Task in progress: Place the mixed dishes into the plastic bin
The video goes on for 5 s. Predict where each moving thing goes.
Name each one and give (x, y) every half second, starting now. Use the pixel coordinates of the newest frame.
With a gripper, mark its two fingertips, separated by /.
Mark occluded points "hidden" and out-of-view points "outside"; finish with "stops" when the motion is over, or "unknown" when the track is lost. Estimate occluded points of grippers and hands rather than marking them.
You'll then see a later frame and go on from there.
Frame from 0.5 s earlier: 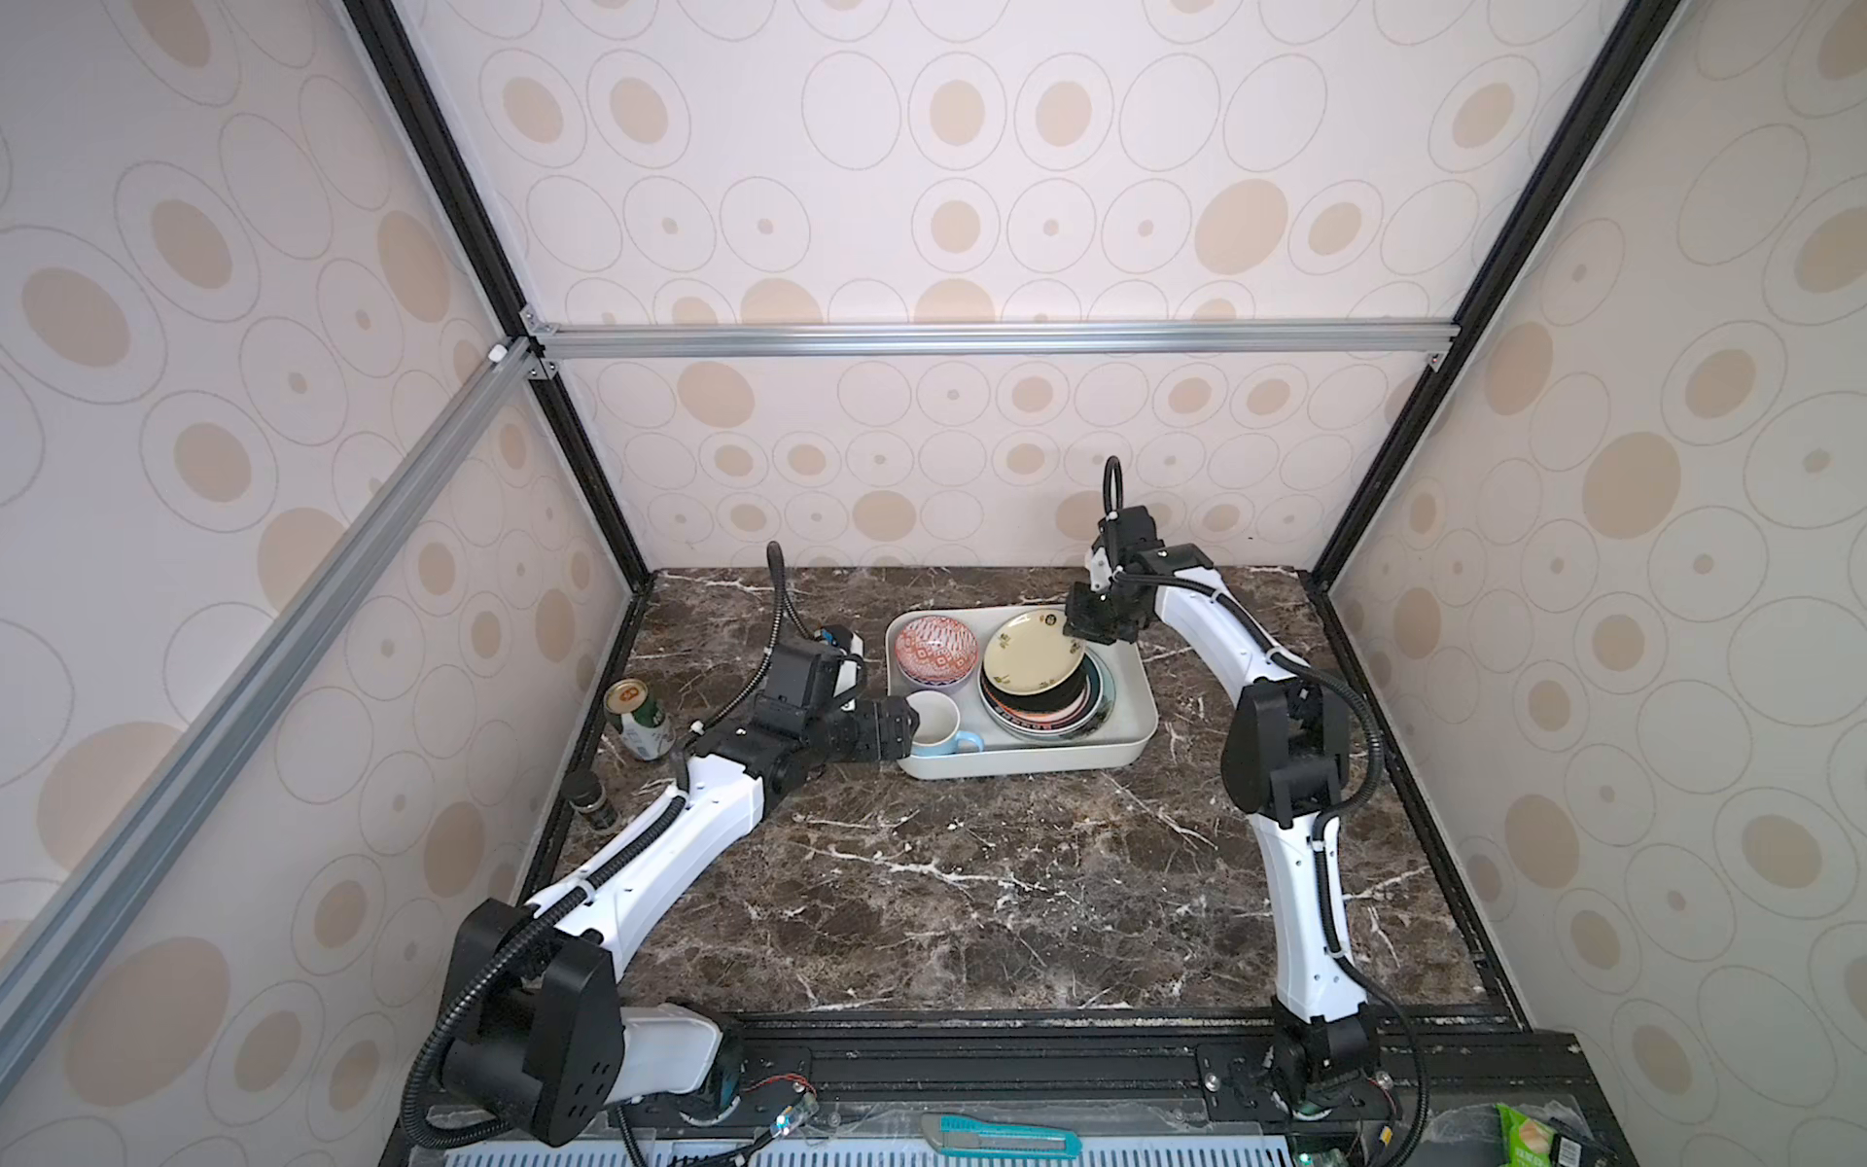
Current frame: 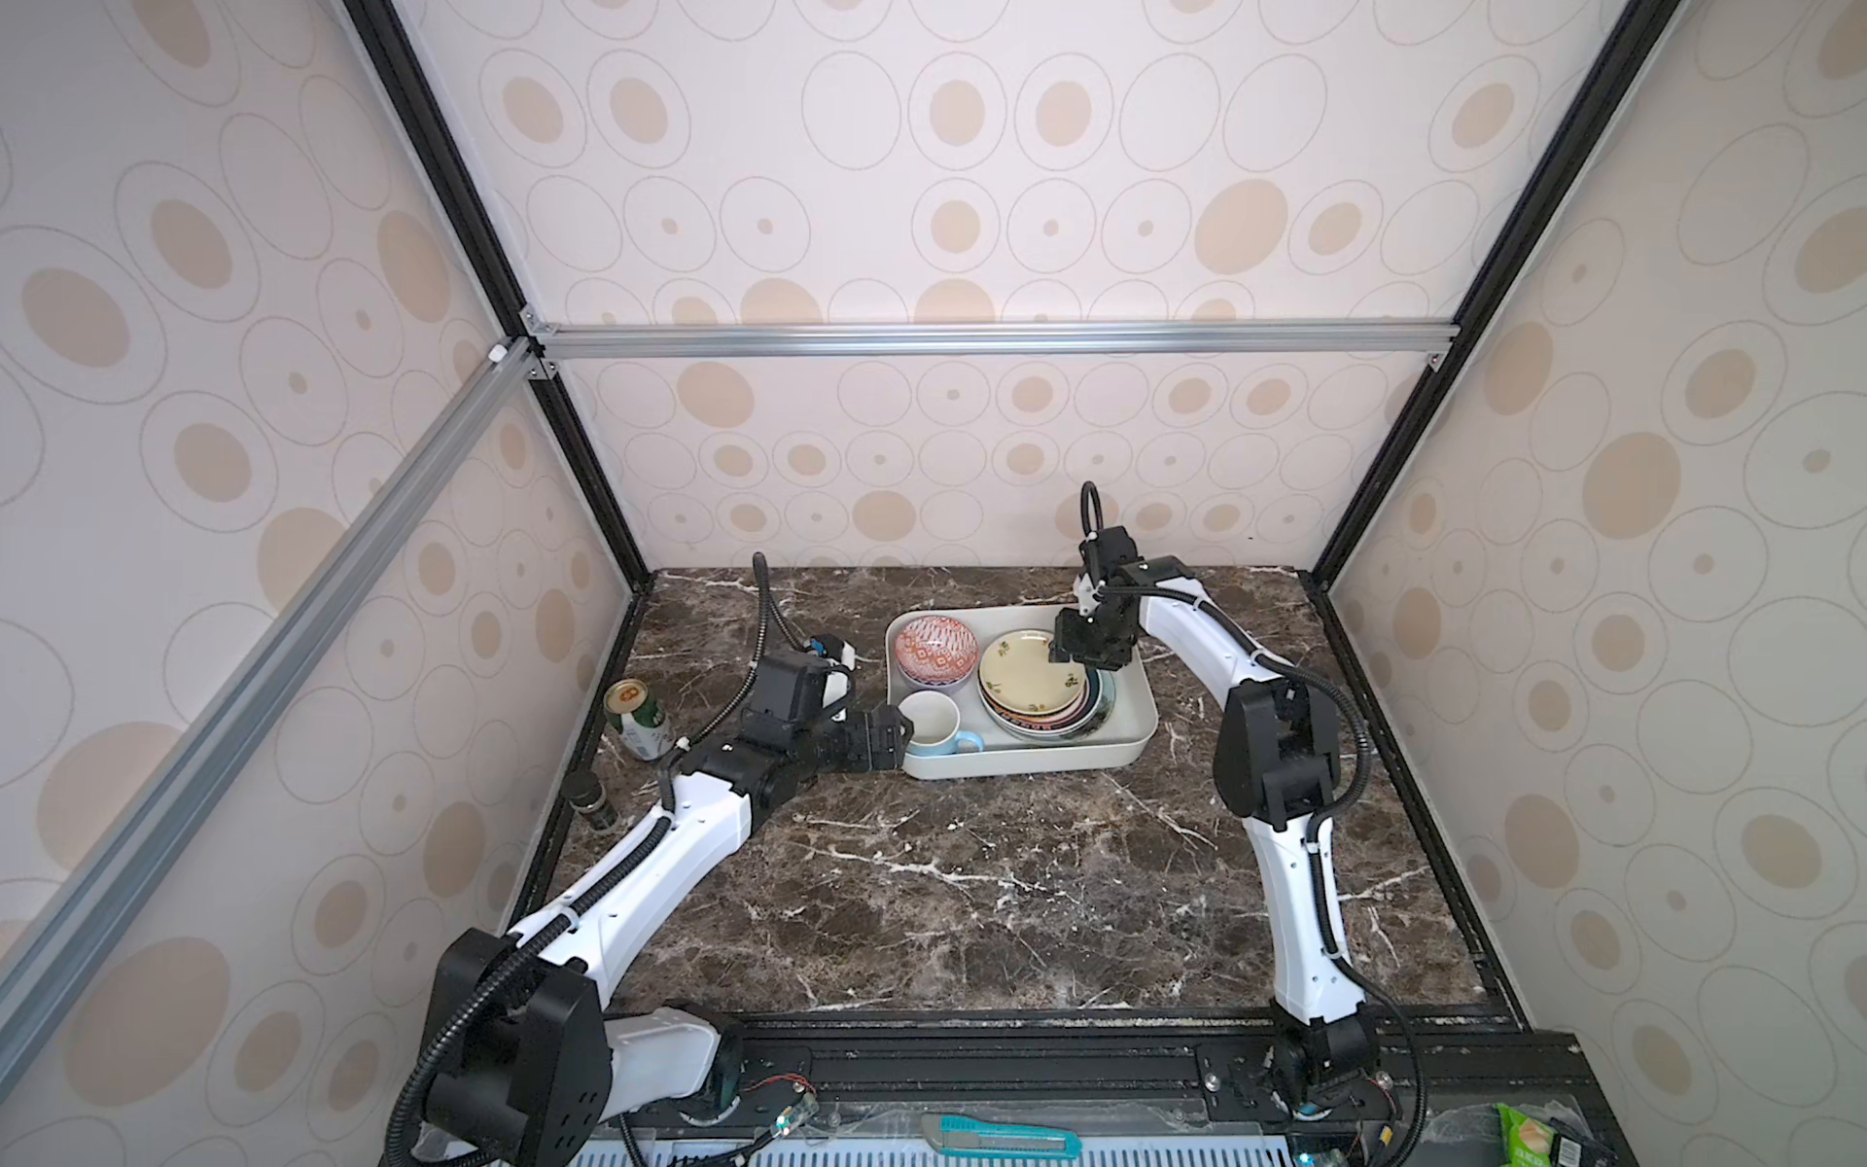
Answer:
robot's left gripper: (842, 731)/(909, 729) (833, 726)/(901, 723) (784, 744)/(858, 736) (726, 791)/(803, 768) (718, 785)/(794, 760) (727, 762)/(804, 742) (732, 756)/(810, 738) (730, 750)/(808, 732) (722, 752)/(800, 732) (710, 746)/(786, 738) (685, 742)/(761, 730)
robot's right gripper: (1050, 653)/(1080, 658) (1061, 631)/(1124, 637) (1144, 731)/(1218, 735) (1169, 767)/(1245, 776) (1171, 747)/(1215, 755) (1150, 718)/(1175, 722) (1147, 719)/(1148, 719) (1133, 735)/(1137, 736) (1118, 710)/(1189, 716) (1165, 764)/(1237, 765) (1192, 735)/(1263, 738)

